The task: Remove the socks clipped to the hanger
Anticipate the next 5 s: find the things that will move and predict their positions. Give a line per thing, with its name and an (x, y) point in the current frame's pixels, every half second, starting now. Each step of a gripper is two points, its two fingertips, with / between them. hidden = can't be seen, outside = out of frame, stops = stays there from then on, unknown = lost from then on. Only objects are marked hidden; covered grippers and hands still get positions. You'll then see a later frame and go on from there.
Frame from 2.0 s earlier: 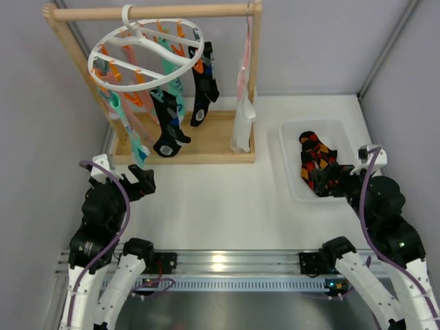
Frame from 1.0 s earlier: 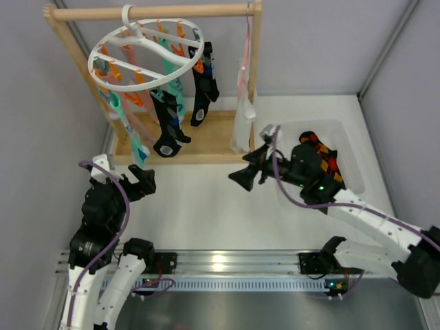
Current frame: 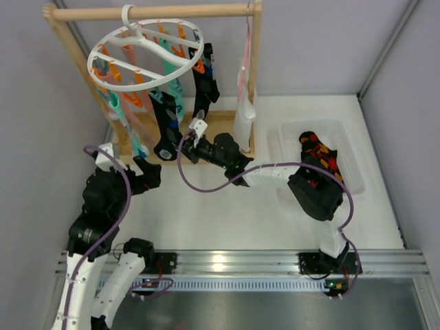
black patterned sock: (167, 126) (169, 131) (156, 134) (143, 137) (142, 138) (142, 139) (162, 150) (227, 177) (298, 154) (314, 144) (328, 139)
black patterned sock: (204, 84) (204, 85) (204, 85) (206, 92) (207, 93) (207, 94) (206, 95) (206, 94) (206, 99) stops
mint green sock: (173, 79) (173, 79) (173, 84) (178, 81) (182, 81) (184, 81) (183, 83) (180, 89) (183, 87) stops
mint green sock: (128, 129) (128, 127) (128, 129) (114, 118) (112, 117) (111, 117) (113, 119) (117, 125) (113, 121) (116, 122) (116, 123)
pink patterned sock: (142, 86) (142, 86) (141, 86) (148, 79) (157, 82) (162, 84) (159, 85) (147, 90) (155, 91) (162, 91) (161, 91)
pink patterned sock: (129, 110) (127, 109) (125, 107) (120, 97) (122, 94) (122, 93) (122, 94) (122, 99) (126, 100) (130, 104) (130, 103)
robot's left gripper: (135, 172)/(159, 165) (135, 121)/(160, 116) (123, 116)/(151, 108) (132, 113)/(163, 109) (119, 111)/(144, 106) (122, 104)/(138, 101) (129, 101)/(135, 99) (138, 125)/(169, 123) (125, 167)/(153, 165) (122, 180)/(149, 174) (122, 179)/(149, 173)
robot's right gripper: (175, 146)/(175, 145) (175, 155)/(175, 154) (159, 166)/(159, 165) (148, 168)/(148, 167) (148, 169)/(149, 168) (148, 171)/(148, 170) (165, 182)/(165, 182) (231, 169)/(231, 169) (311, 143)/(312, 143) (332, 135)/(333, 135) (313, 138)/(320, 139)

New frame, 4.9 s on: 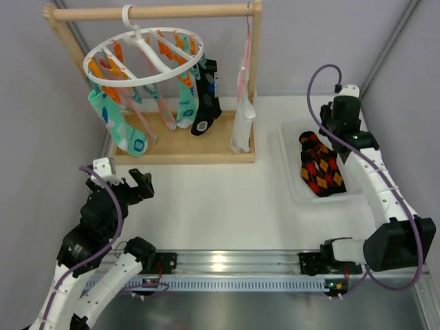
white round clip hanger: (143, 56) (143, 56) (143, 56) (143, 56) (143, 56) (141, 57) (139, 57) (136, 57) stops
black patterned sock: (335, 134) (305, 154) stops
black patterned sock: (206, 98) (208, 99) (208, 98) (207, 98) (205, 98) (199, 104) (186, 120) (167, 132) (149, 139) (140, 141) hidden
mint green sock: (186, 87) (184, 87) (187, 87) (186, 87) (186, 87) (189, 89) (198, 94) (202, 103) (201, 112) (198, 116) (198, 116)
mint green sock: (117, 124) (113, 121) (117, 123) (116, 122) (115, 122) (114, 119) (111, 109) (115, 97) (120, 82) (120, 72) (122, 70)
pink patterned sock: (161, 91) (160, 91) (160, 91) (160, 91) (159, 91) (157, 92) (150, 95) (154, 91) (172, 85) (193, 82) (196, 82)
pink patterned sock: (131, 103) (128, 102) (130, 104) (130, 103) (129, 103) (129, 103) hidden hidden (156, 78) (164, 76) (164, 75)
robot's left gripper: (122, 179)/(149, 173) (122, 179)/(149, 173) (119, 180)/(146, 172) (120, 180)/(147, 173) (123, 179)/(150, 173) (129, 177)/(155, 173) (143, 148)/(166, 153) (133, 129)/(162, 127) (112, 114)/(146, 109) (131, 107)/(162, 106) (124, 107)/(145, 104)
robot's right gripper: (327, 123)/(328, 123) (291, 142)/(315, 143) (212, 177)/(228, 160) (200, 126)/(222, 118) (201, 111)/(222, 104) (205, 116)/(205, 116) (187, 135)/(187, 135) (160, 151)/(161, 151) (144, 160)/(144, 160) (141, 163)/(142, 163) (141, 167)/(142, 166)

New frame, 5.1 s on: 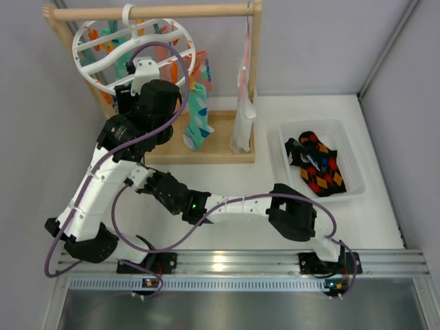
black patterned sock: hidden hidden hidden (167, 187) (218, 179) (305, 148) (308, 159) stops
mint green sock: (122, 70) (125, 70) (122, 70) (122, 70) (122, 80) (127, 87) stops
pink patterned sock: (164, 74) (166, 74) (165, 74) (163, 74) (160, 84) (158, 87) (162, 88) stops
robot's left gripper: (123, 108)/(144, 104) (129, 111)/(143, 108) (131, 106)/(146, 103) (138, 103)/(145, 101) (129, 120)/(160, 115) (136, 168)/(164, 166) (134, 177)/(160, 175) (130, 179)/(156, 176) stops
robot's right gripper: (142, 167)/(143, 167) (145, 167)/(146, 166) (146, 167)/(146, 167) (150, 178)/(151, 177) (213, 175)/(214, 174) (316, 131)/(316, 131) (313, 132)/(313, 132) (310, 133)/(331, 139) (236, 166)/(251, 154) (201, 127)/(221, 118) (198, 118)/(208, 111)

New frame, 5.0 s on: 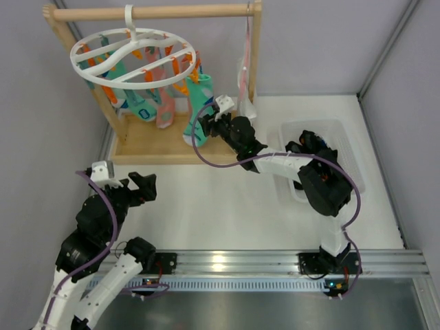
mint green sock: (199, 111) (197, 117) (166, 144) (155, 154) (153, 161) (155, 162) (190, 189) (300, 151) (335, 139) (319, 155) (318, 152)
mint green sock: (128, 89) (133, 91) (146, 84) (162, 75) (167, 71) (166, 71) (160, 71) stops
pink patterned sock: (194, 88) (197, 91) (203, 110) (197, 114) (196, 118) (193, 116) (196, 114) (195, 115) (194, 116) (198, 114) (194, 116)
pink patterned sock: (162, 88) (166, 89) (180, 92) (190, 91) (187, 90) (192, 90) (185, 91) stops
robot's left gripper: (129, 179)/(154, 174) (135, 164)/(159, 165) (114, 121)/(141, 122) (123, 116)/(154, 111) (138, 118)/(165, 114) (143, 104)/(159, 102) (145, 100)/(159, 98) (128, 137)/(156, 133) (131, 166)/(157, 165) (125, 175)/(150, 174) (120, 178)/(145, 175)
robot's right gripper: (199, 117)/(210, 111) (191, 128)/(191, 128) (156, 158)/(156, 158) (142, 168)/(143, 168) (148, 172)/(149, 172) (150, 175)/(150, 174) (172, 185)/(172, 184) (285, 135)/(285, 135) (313, 131)/(314, 131) (293, 146)/(304, 149) (277, 128)/(299, 126)

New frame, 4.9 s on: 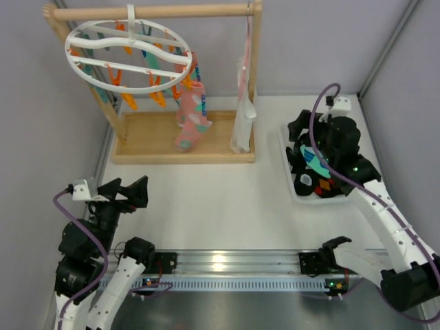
white round clip hanger: (129, 56) (129, 56) (129, 56) (129, 56) (128, 56) (134, 52) (135, 50) (135, 50) (135, 50) (129, 54) (129, 54)
mint green sock: (157, 70) (157, 70) (157, 70) (159, 71) (173, 86) (199, 90) (200, 88) (189, 86) hidden hidden hidden
pink patterned sock: (194, 116) (197, 115) (194, 115) (187, 121) (151, 153) (149, 149) (148, 146) (163, 159) (201, 188) (302, 149) (334, 151)
pink patterned sock: (186, 91) (184, 91) (184, 91) (186, 92) (197, 103) (195, 102) (194, 107) (194, 110) (197, 103) (195, 112) (198, 107)
robot's left gripper: (120, 178)/(145, 175) (117, 180)/(141, 177) (119, 180)/(143, 177) (112, 162)/(138, 162) (98, 111)/(129, 107) (123, 107)/(152, 101) (131, 111)/(154, 107) (142, 106)/(149, 105) (144, 107)/(153, 105) (125, 155)/(152, 149) (123, 183)/(149, 176)
robot's right gripper: (291, 123)/(313, 125) (208, 159)/(225, 144) (195, 122)/(211, 111) (191, 132)/(191, 132) (149, 161)/(149, 161) (147, 167)/(147, 167) (146, 167)/(147, 167) (146, 169)/(146, 169) (190, 187)/(191, 187) (289, 137)/(290, 137) (324, 135)/(325, 135)

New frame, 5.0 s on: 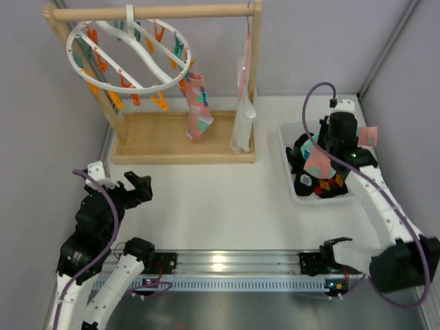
pink patterned sock: (335, 151) (314, 164) (316, 158) stops
pink patterned sock: (198, 107) (195, 108) (195, 108) (195, 107) (194, 108) (190, 114) (181, 123) (175, 135) (174, 140) (172, 145) (172, 147)
robot's left gripper: (123, 183)/(149, 176) (120, 184)/(144, 177) (114, 188)/(138, 179) (114, 188)/(138, 180) (115, 188)/(139, 180) (119, 181)/(144, 174) (118, 138)/(145, 131) (122, 120)/(151, 115) (141, 108)/(170, 104) (153, 103)/(180, 97) (161, 101)/(185, 94)
robot's right gripper: (324, 135)/(325, 135) (296, 155)/(310, 157) (258, 154)/(277, 143) (200, 143)/(222, 131) (194, 118)/(208, 111) (184, 126)/(185, 126) (170, 134)/(170, 134) (168, 149)/(169, 148) (167, 155)/(168, 154) (167, 158)/(168, 158) (166, 161)/(167, 161)

